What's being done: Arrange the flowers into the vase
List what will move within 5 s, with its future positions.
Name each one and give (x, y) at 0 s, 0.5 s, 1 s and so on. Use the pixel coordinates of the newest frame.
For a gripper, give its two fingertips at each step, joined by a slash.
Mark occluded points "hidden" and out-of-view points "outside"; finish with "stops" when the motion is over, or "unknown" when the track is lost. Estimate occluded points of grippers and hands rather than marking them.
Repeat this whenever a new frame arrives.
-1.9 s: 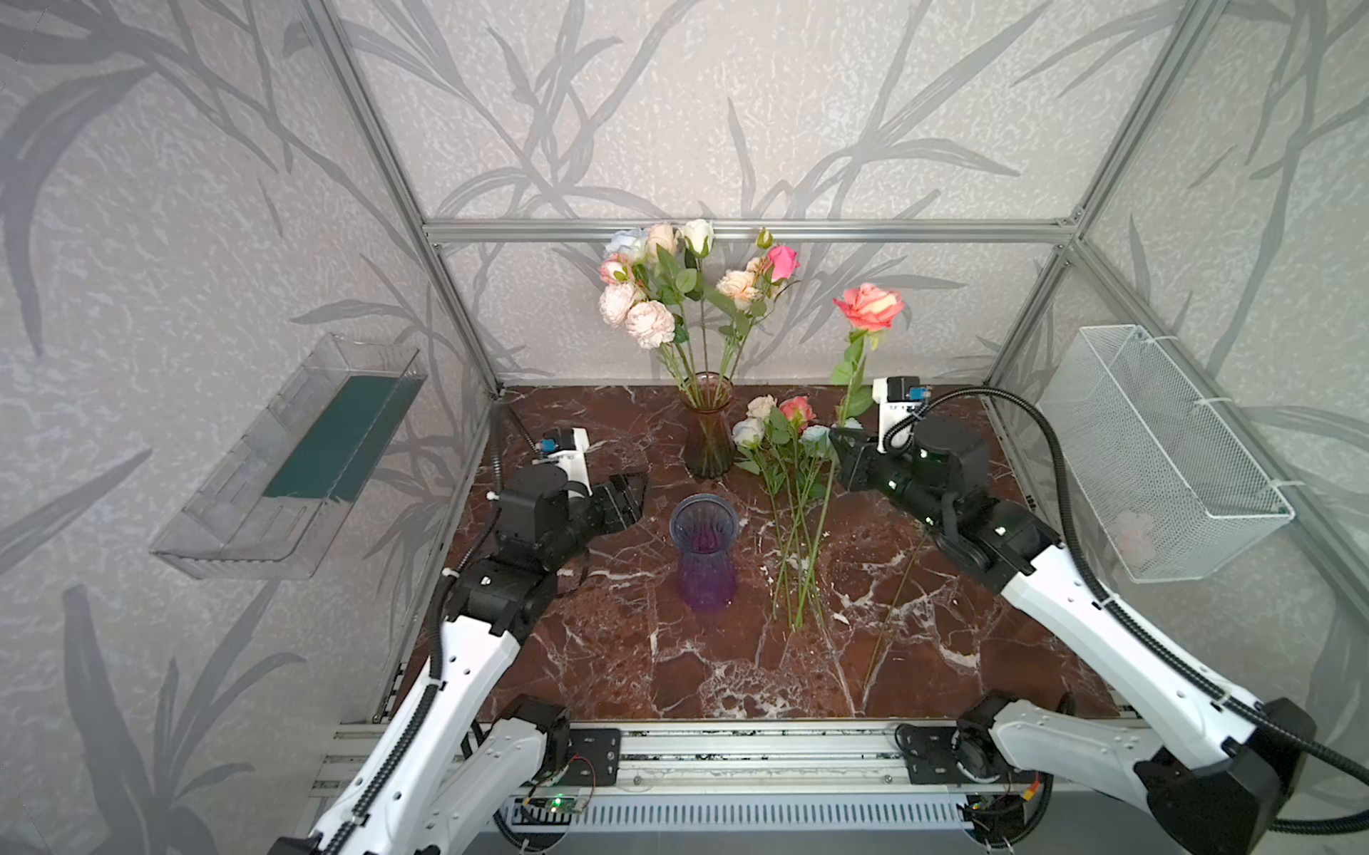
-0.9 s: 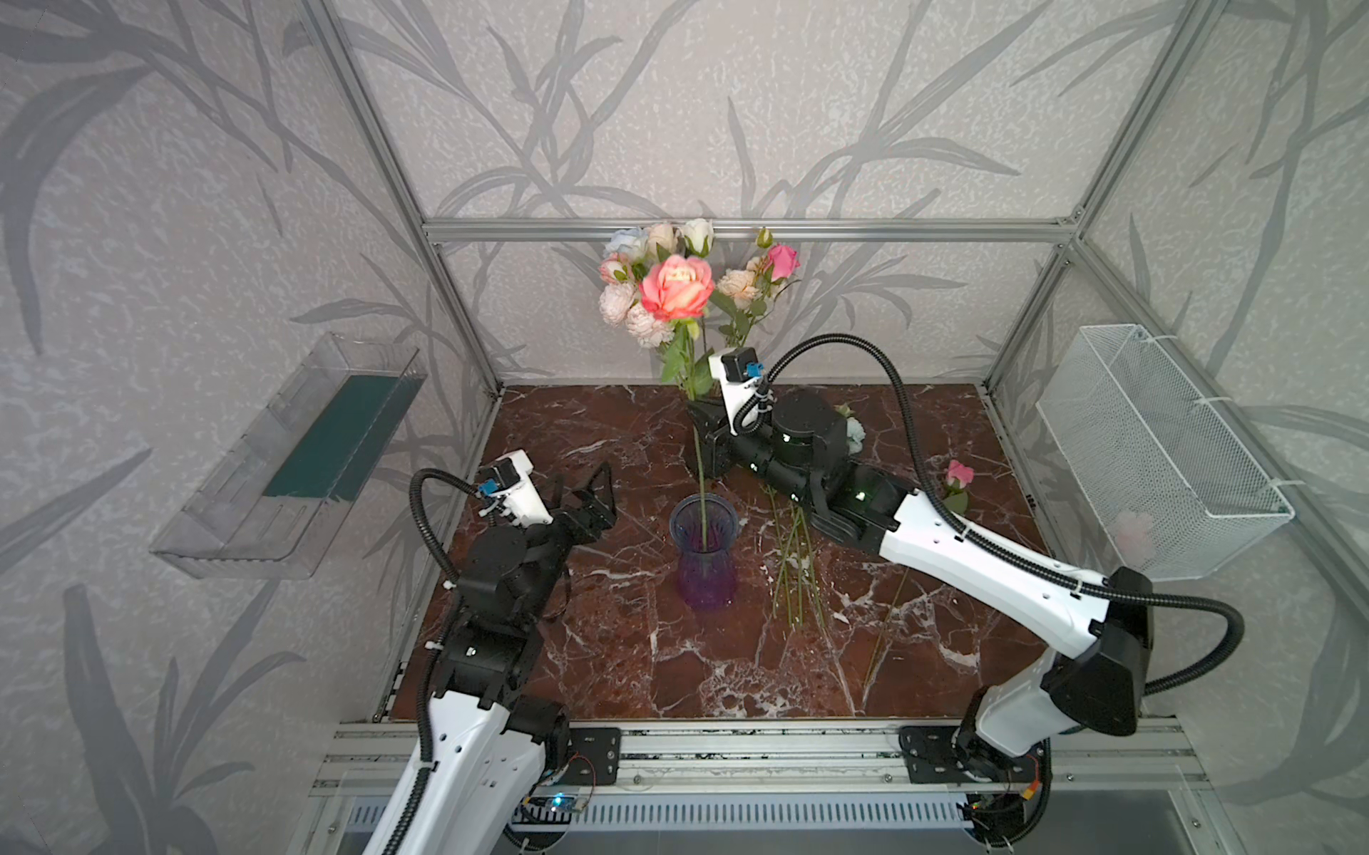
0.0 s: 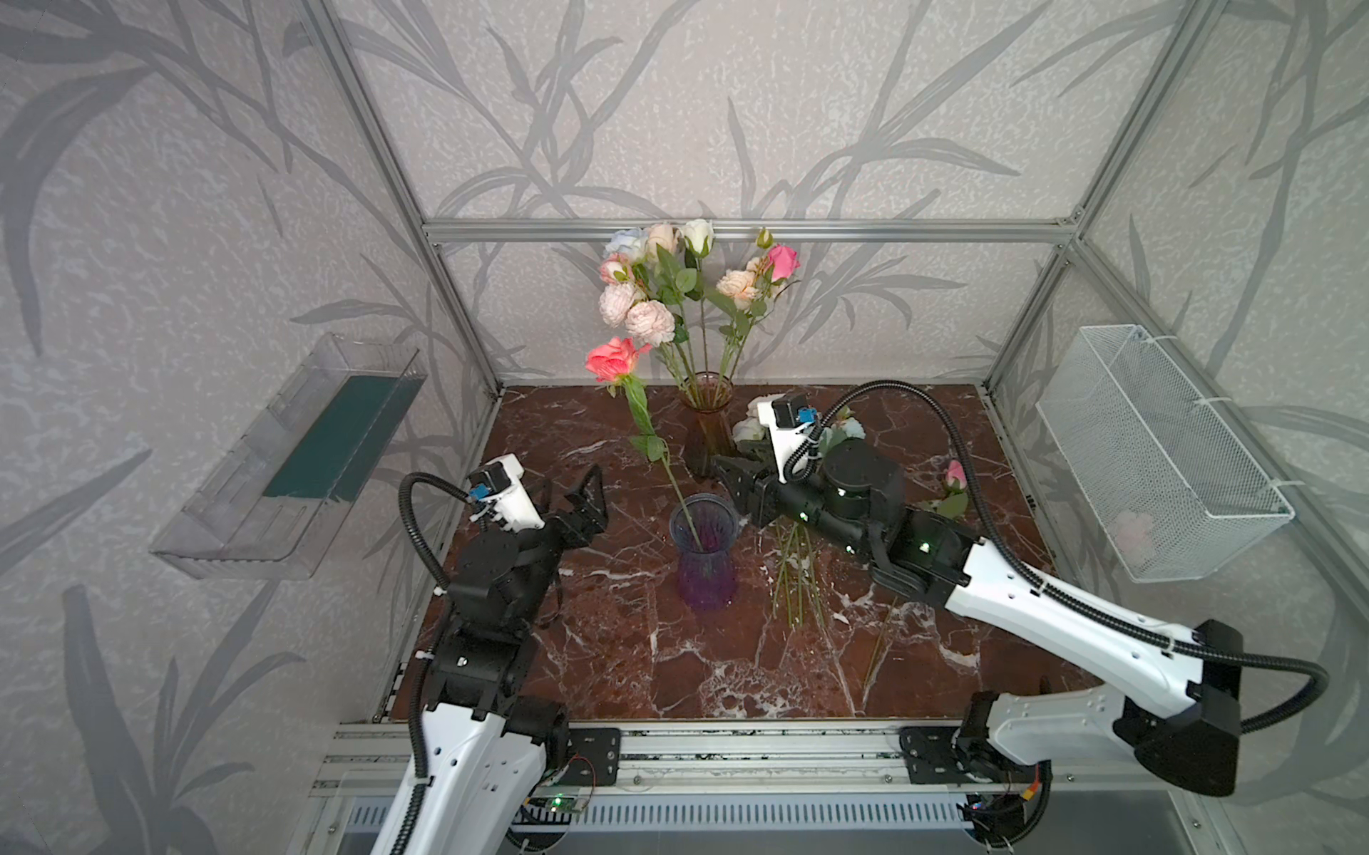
coral-pink rose: (798, 494) (798, 494) (798, 494) (798, 494) (798, 494) (798, 493) (798, 492) (813, 420) (822, 340) (703, 315) (683, 387)
robot's left gripper: (549, 478)/(594, 467) (528, 478)/(574, 464) (530, 472)/(575, 461) (523, 471)/(569, 461) (525, 471)/(570, 460) (526, 471)/(571, 460) (526, 471)/(571, 460) (535, 468)/(578, 461) (568, 509)/(596, 498) (614, 532)/(640, 524) (619, 528)/(646, 519)
robot's right gripper: (714, 459)/(739, 445) (774, 463)/(806, 450) (797, 440)/(825, 439) (771, 451)/(787, 451) (795, 484)/(803, 483) (790, 489)/(796, 488) (793, 488)/(794, 488) (817, 433)/(818, 433) (815, 387)/(816, 387) (696, 363)/(697, 363) (686, 458)/(693, 454)

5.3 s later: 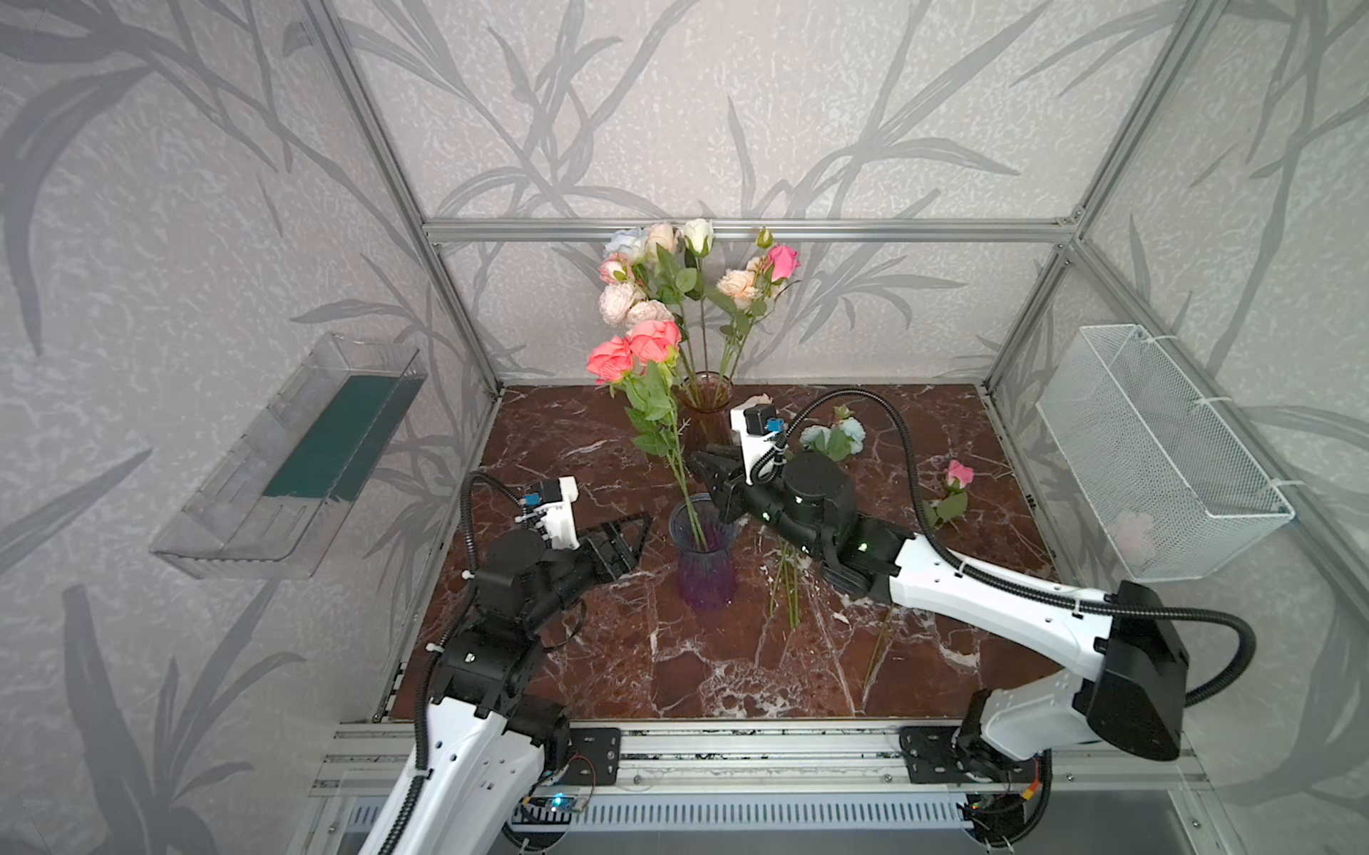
cream rose: (776, 496) (776, 496) (776, 496) (777, 494) (778, 489) (792, 453) (826, 396) (829, 330) (726, 343) (706, 419) (712, 433)
robot's left gripper: (623, 524)/(650, 516) (603, 541)/(635, 530) (608, 569)/(636, 550) (615, 568)/(642, 547) (616, 566)/(642, 545) (616, 556)/(642, 536) (616, 546)/(641, 529) (619, 542)/(641, 531) (611, 550)/(634, 540) (613, 547)/(636, 537) (621, 541)/(644, 530)
robot's right gripper: (694, 455)/(707, 448) (768, 429)/(783, 425) (779, 468)/(789, 467) (776, 492)/(782, 491) (780, 487)/(781, 487) (793, 459)/(793, 459) (829, 426)/(830, 426) (816, 378)/(816, 378) (732, 381)/(733, 381) (709, 449)/(716, 446) (732, 451)/(746, 444)

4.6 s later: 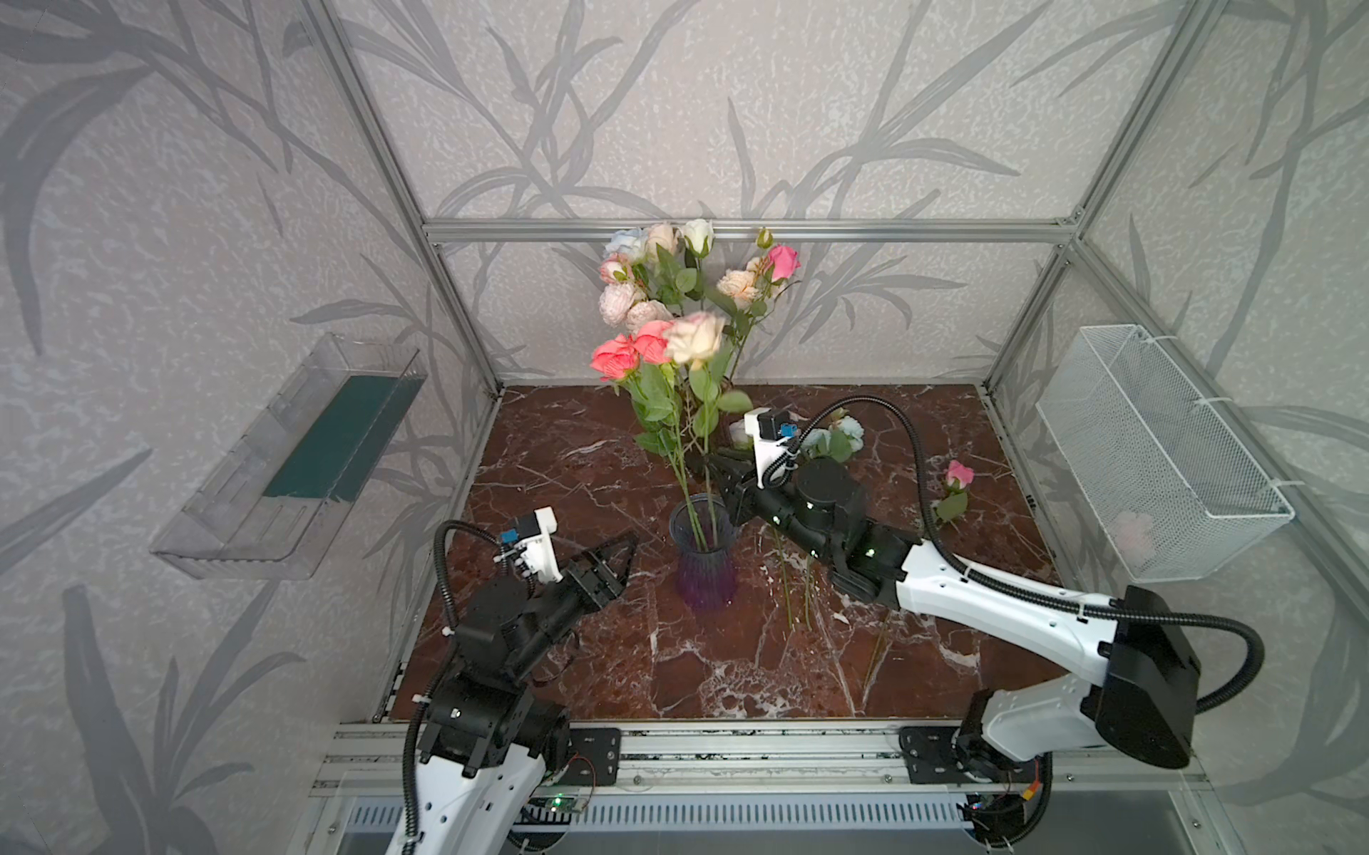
light blue multi-bloom flower: (819, 487) (819, 487) (819, 487) (819, 487) (820, 486) (849, 450) (880, 409) (880, 411) (876, 417) (856, 392) (799, 352)
robot's left gripper: (613, 546)/(636, 536) (622, 541)/(645, 531) (611, 553)/(637, 544) (619, 550)/(643, 544) (626, 544)/(649, 542) (623, 518)/(647, 525) (743, 516)/(773, 540) (819, 488)/(848, 511) (843, 497)/(855, 507) (818, 477)/(819, 478) (753, 432)/(754, 432)
robot's right gripper: (707, 456)/(718, 451) (744, 446)/(759, 440) (810, 471)/(824, 472) (802, 507)/(814, 509) (807, 507)/(809, 507) (827, 463)/(828, 464) (857, 447)/(859, 447) (859, 464)/(860, 463) (851, 473)/(852, 472) (867, 480)/(878, 472) (877, 481)/(892, 476)

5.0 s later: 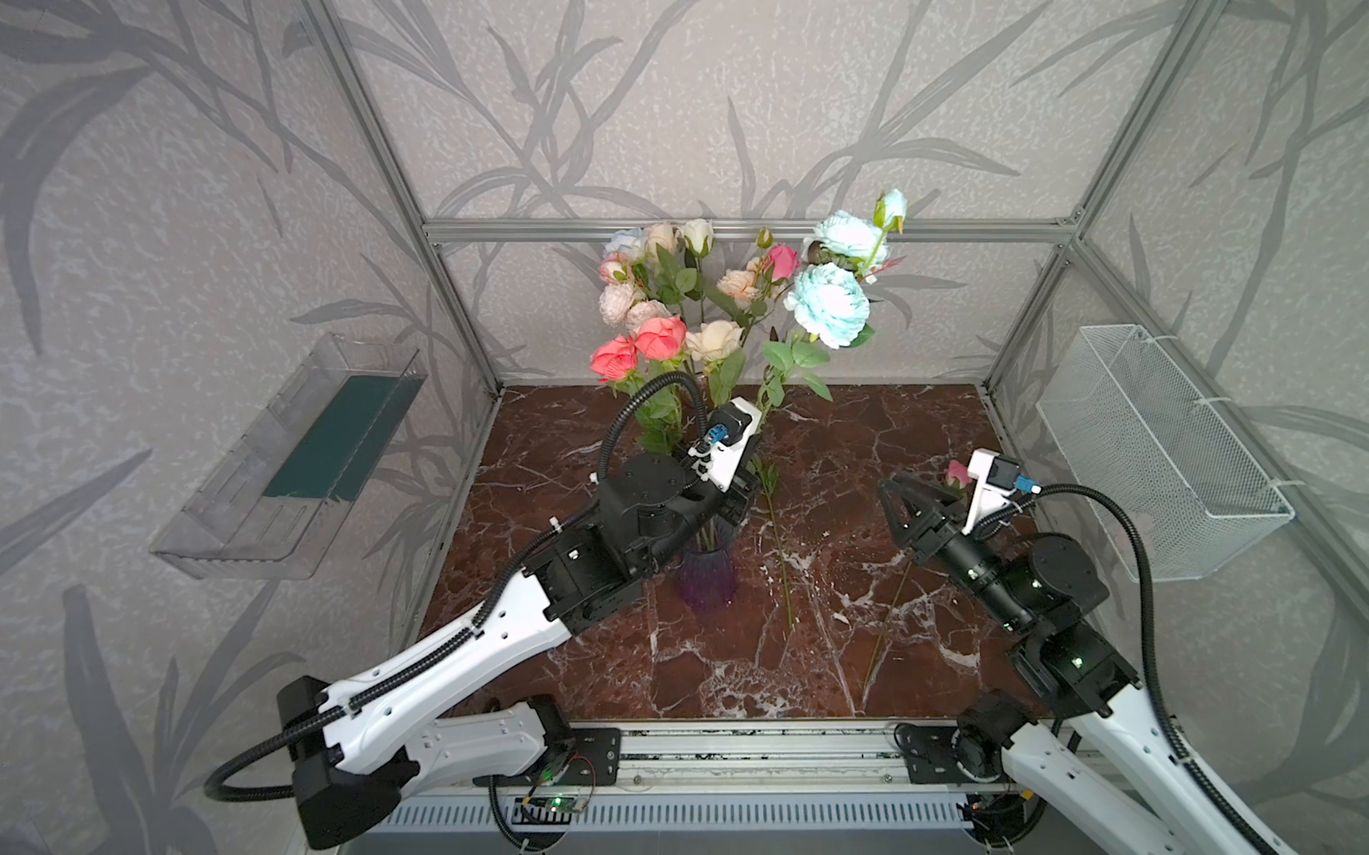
light blue multi-bloom flower: (802, 348) (758, 403) (737, 425) (721, 440) stops
white-blue rose: (768, 507) (768, 507) (768, 507) (768, 507) (768, 507) (768, 507) (768, 507) (796, 500) (825, 459) (854, 415) (794, 366)
robot's left gripper: (755, 431)/(756, 432) (733, 478)/(734, 479) (709, 492)/(721, 497) (681, 500)/(709, 514) (649, 524)/(680, 539) (612, 562)/(643, 568) (615, 568)/(645, 573) (630, 564)/(660, 571) (664, 547)/(694, 557) (675, 527)/(705, 537) (606, 523)/(641, 523)
robot's right gripper: (877, 481)/(893, 476) (870, 480)/(886, 476) (861, 483)/(878, 480) (845, 482)/(864, 481) (794, 479)/(812, 478) (766, 498)/(782, 495) (768, 506)/(770, 505) (796, 498)/(797, 498) (835, 477)/(836, 478) (853, 444)/(854, 444) (775, 401)/(776, 400)

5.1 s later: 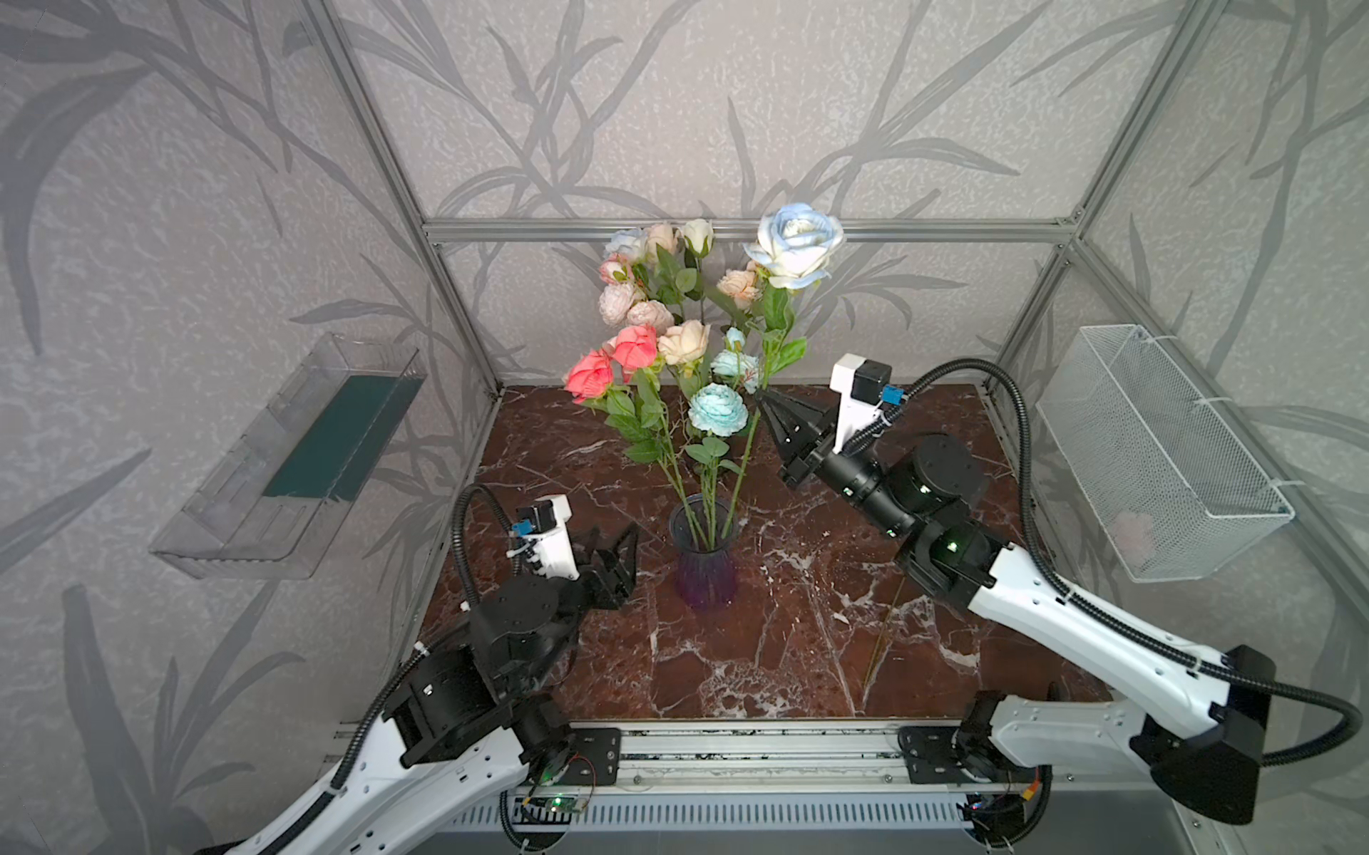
white-blue rose: (772, 353) (732, 363) (712, 385) (696, 415) (679, 458) (670, 477) stops
robot's left gripper: (602, 528)/(637, 527) (597, 535)/(632, 532) (598, 536)/(633, 534) (599, 536)/(635, 533) (604, 533)/(640, 531) (611, 535)/(648, 534) (608, 545)/(644, 546) (622, 551)/(657, 553) (612, 557)/(647, 559) stops
robot's right gripper: (759, 390)/(760, 390) (727, 391)/(727, 390) (706, 416)/(707, 415) (693, 453)/(694, 452) (692, 473)/(708, 460) (762, 484)/(783, 471) (912, 489)/(937, 495) (910, 530)/(933, 537) (902, 542)/(924, 549) (916, 545)/(929, 551) (922, 544)/(923, 544)

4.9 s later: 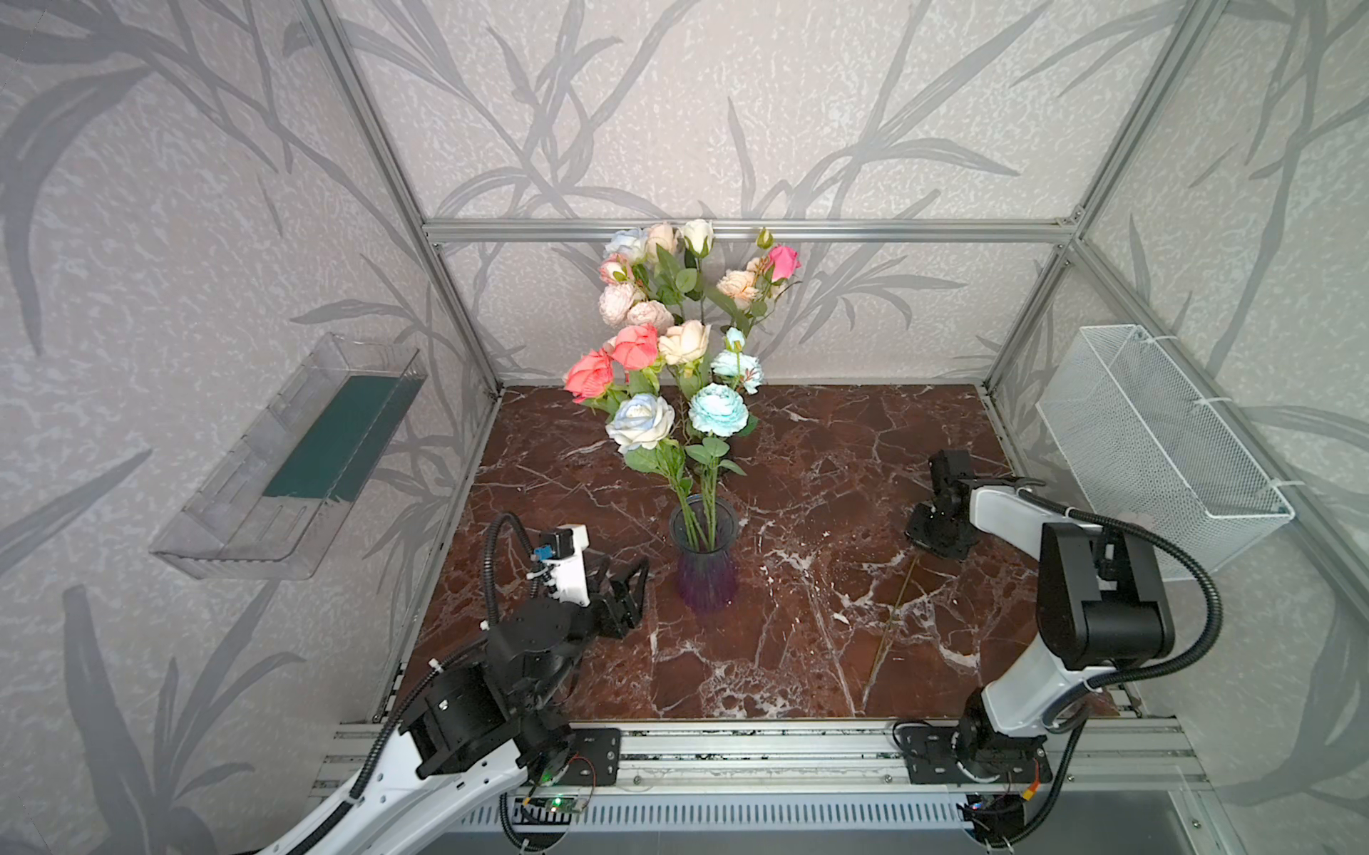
bright pink rosebud: (918, 556) (911, 532) (905, 509) (906, 471) (912, 454) (919, 451) (920, 455) (908, 445) (879, 395) (847, 349) (796, 355)
robot's left gripper: (612, 559)/(648, 561) (605, 555)/(640, 559) (647, 542)/(676, 555) (755, 544)/(788, 573) (830, 530)/(868, 558) (875, 510)/(896, 522) (880, 508)/(884, 510) (878, 507)/(878, 507) (825, 446)/(826, 447) (782, 410)/(783, 411) (763, 416)/(764, 416)
robot's right gripper: (921, 545)/(925, 548) (918, 539)/(918, 539) (902, 504)/(902, 504) (893, 462)/(893, 462) (908, 464)/(908, 464) (904, 474)/(904, 474) (897, 480)/(897, 480) (893, 482)/(900, 483) (892, 490)/(903, 492) (882, 489)/(893, 492) (879, 489)/(890, 492)

